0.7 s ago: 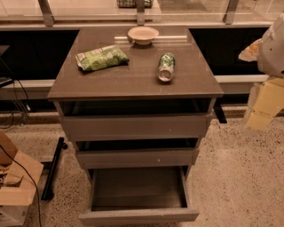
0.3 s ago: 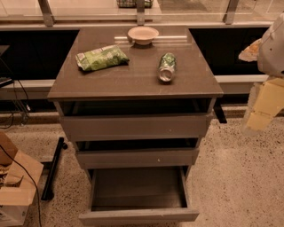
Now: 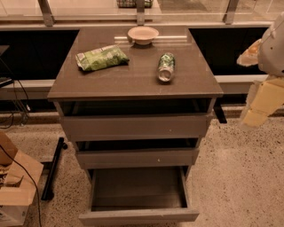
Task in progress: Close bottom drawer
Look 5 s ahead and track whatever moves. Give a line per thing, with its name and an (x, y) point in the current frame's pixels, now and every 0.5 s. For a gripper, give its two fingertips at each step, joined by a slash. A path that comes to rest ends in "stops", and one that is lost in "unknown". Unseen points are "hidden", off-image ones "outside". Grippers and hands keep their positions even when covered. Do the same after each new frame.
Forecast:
robot gripper with yellow fingers: (238, 62)/(244, 127) (227, 103)/(228, 125) (223, 117)/(223, 123) (218, 124)/(218, 130) (207, 145)/(206, 151) (198, 161)/(198, 166) (195, 172)/(195, 176) (194, 179)/(193, 184) (189, 183)/(189, 187) (185, 186)/(184, 189) (182, 187)/(182, 191)

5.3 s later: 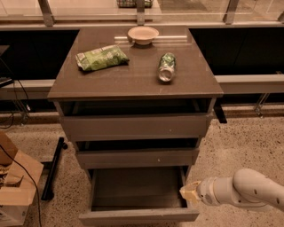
grey bottom drawer: (139, 195) (139, 195) (139, 195) (139, 195) (139, 195) (139, 195) (139, 193) (139, 192) (139, 184) (139, 178) (138, 172)
robot gripper with yellow fingers: (181, 188)/(181, 192) (178, 193)/(177, 197) (174, 198)/(174, 201) (174, 204)/(174, 207) (174, 210)/(173, 213) (173, 213)/(173, 216) (172, 212)/(172, 216) (171, 212)/(171, 215) (167, 205)/(167, 209) (161, 195)/(161, 199) (158, 188)/(158, 192)

